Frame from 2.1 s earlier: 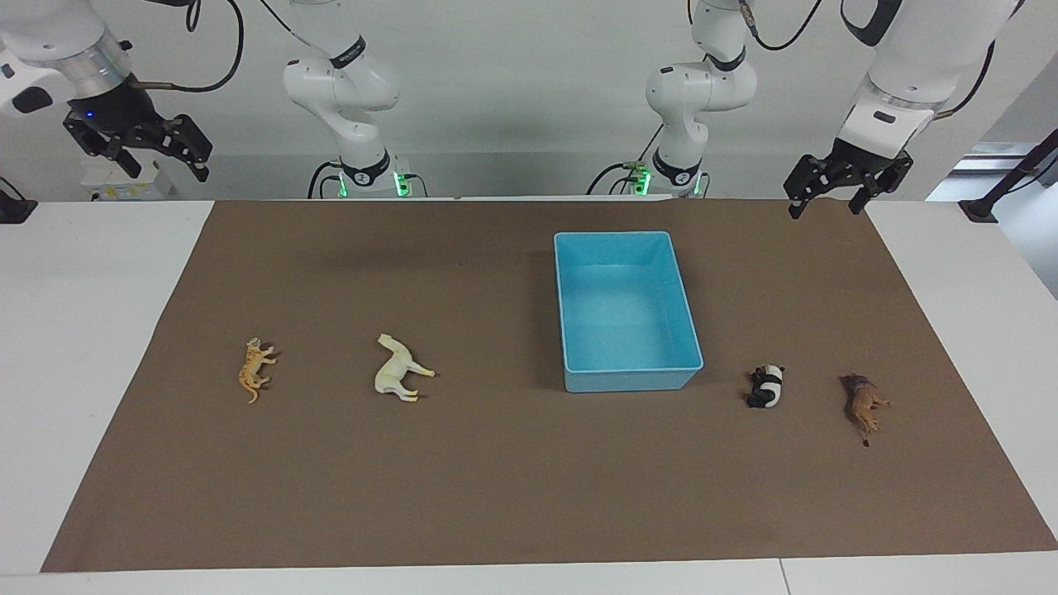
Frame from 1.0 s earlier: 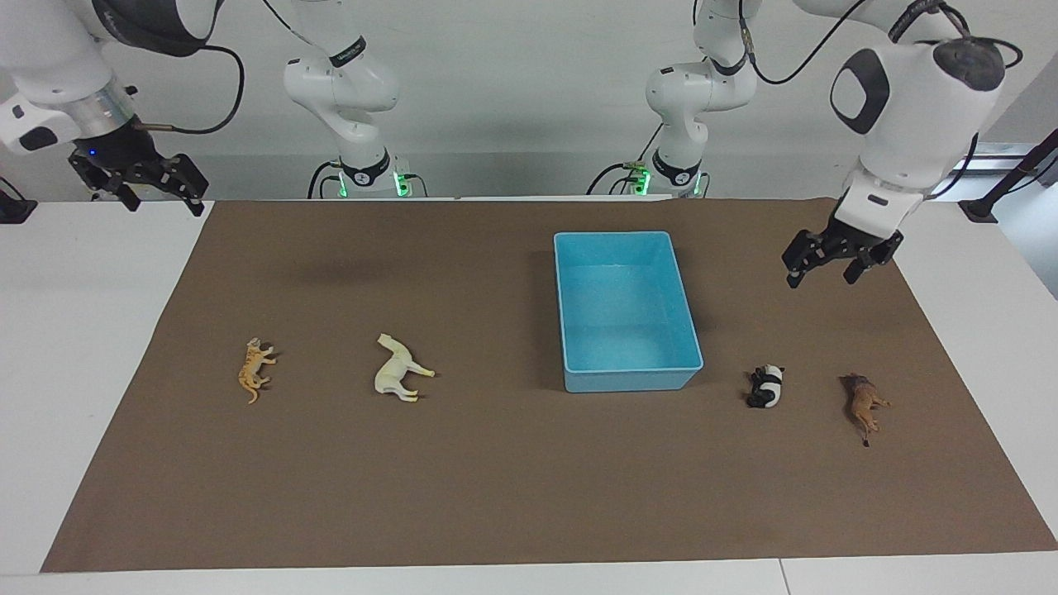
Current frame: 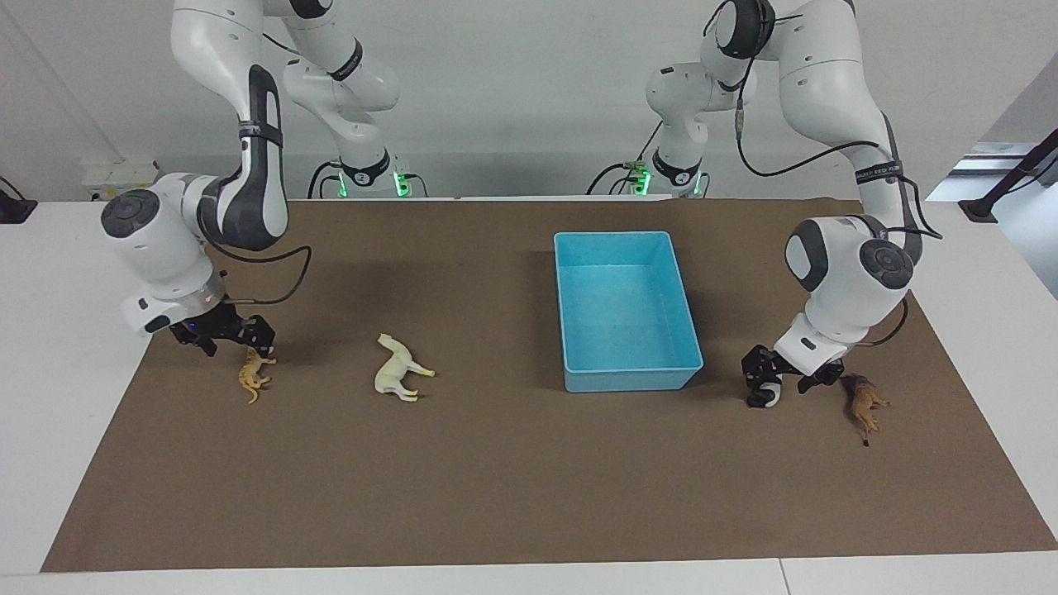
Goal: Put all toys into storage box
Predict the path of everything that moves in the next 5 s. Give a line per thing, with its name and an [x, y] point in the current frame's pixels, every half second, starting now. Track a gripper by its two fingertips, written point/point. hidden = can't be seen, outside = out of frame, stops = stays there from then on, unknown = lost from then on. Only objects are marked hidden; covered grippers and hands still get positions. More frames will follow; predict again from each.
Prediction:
orange toy tiger: [255, 367] [254, 368] [253, 368] [253, 370] [266, 360] [280, 335] [456, 282] [583, 254] [613, 263] [606, 272] [607, 271]
black and white toy panda: [765, 387] [771, 384] [777, 381] [759, 323] [667, 302] [607, 327] stops
robot's left gripper: [753, 384]/[801, 390] [750, 390]/[784, 394] [759, 391]/[786, 394] [745, 322]/[776, 321] [648, 278]/[692, 273] [736, 291]/[791, 293] [833, 345]/[885, 353] [845, 372]/[895, 380] [858, 384]/[908, 391] [863, 392]/[913, 399] [861, 402]/[912, 409]
robot's right gripper: [214, 353]/[263, 355] [233, 367]/[280, 369] [238, 369]/[283, 371] [240, 371]/[274, 373] [256, 371]/[271, 373] [269, 334]/[286, 335] [452, 271]/[469, 277] [598, 234]/[613, 240] [603, 255]/[632, 268] [503, 277]/[547, 299] [400, 334]/[439, 358]

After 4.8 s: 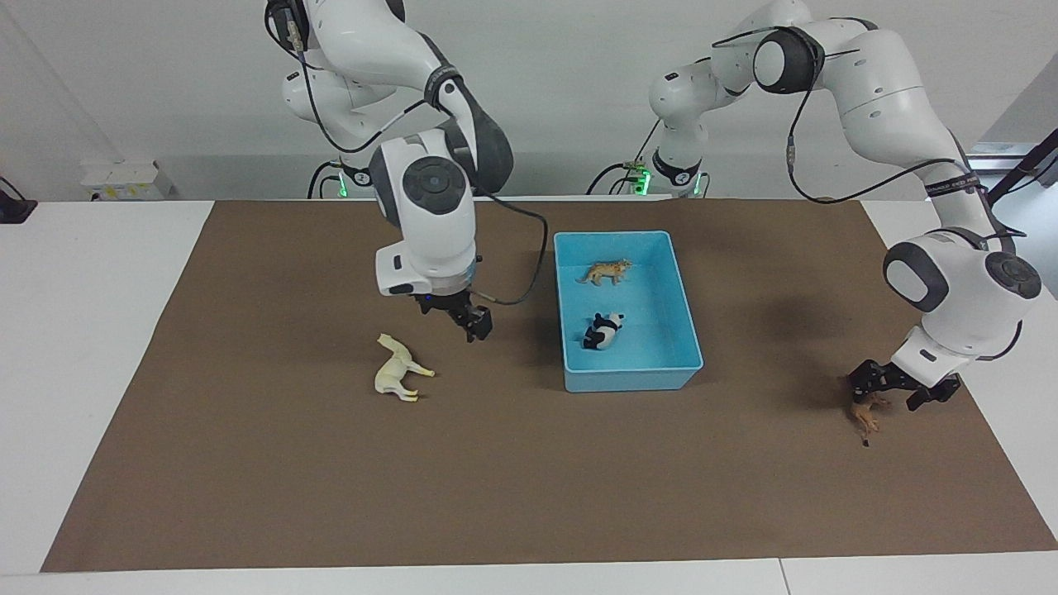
cream toy horse: [398, 369] [398, 369] [398, 369] [397, 372] [390, 350] [409, 312] [514, 261] [599, 261] [624, 292] [636, 307] [636, 307]
black and white toy panda: [603, 331] [603, 331] [603, 331] [603, 331] [603, 331] [598, 335] [590, 339] [586, 341] stops
brown toy lion: [863, 403] [865, 405] [871, 408] [871, 382] [724, 304] [630, 309] [631, 293] [632, 286] stops
robot's left gripper: [861, 399]/[912, 406] [856, 406]/[906, 412] [859, 410]/[889, 414] [856, 383]/[887, 384] [695, 283]/[726, 277] [645, 278]/[692, 266] [746, 271]/[798, 264] [804, 208]/[860, 202] [792, 196]/[847, 192] [790, 198]/[845, 195] [790, 206]/[845, 203]
robot's right gripper: [429, 313]/[470, 339] [391, 340]/[430, 361] [369, 357]/[409, 374] [379, 371]/[415, 385] [382, 355]/[399, 362] [381, 305]/[400, 312] [484, 248]/[502, 256] [590, 266]/[608, 272] [579, 260]/[622, 278] [466, 259]/[513, 281] [284, 279]/[340, 287]

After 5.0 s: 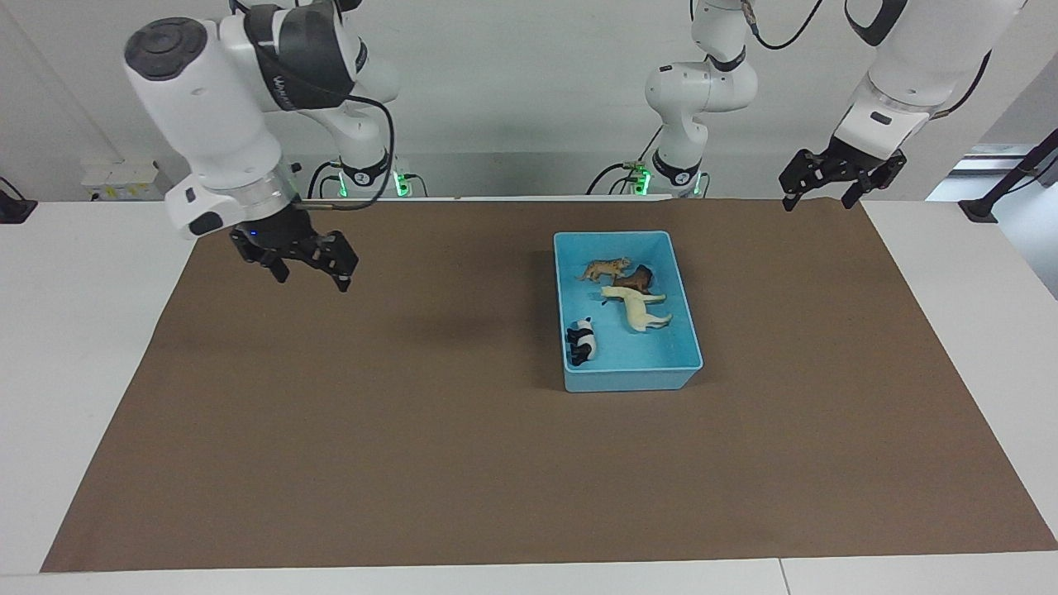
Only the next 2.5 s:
robot's right gripper: [286, 279]/[343, 287] [184, 248]/[242, 245] [193, 202]/[250, 198] [163, 192]/[225, 193] [160, 188]/[222, 190] [163, 181]/[225, 182]

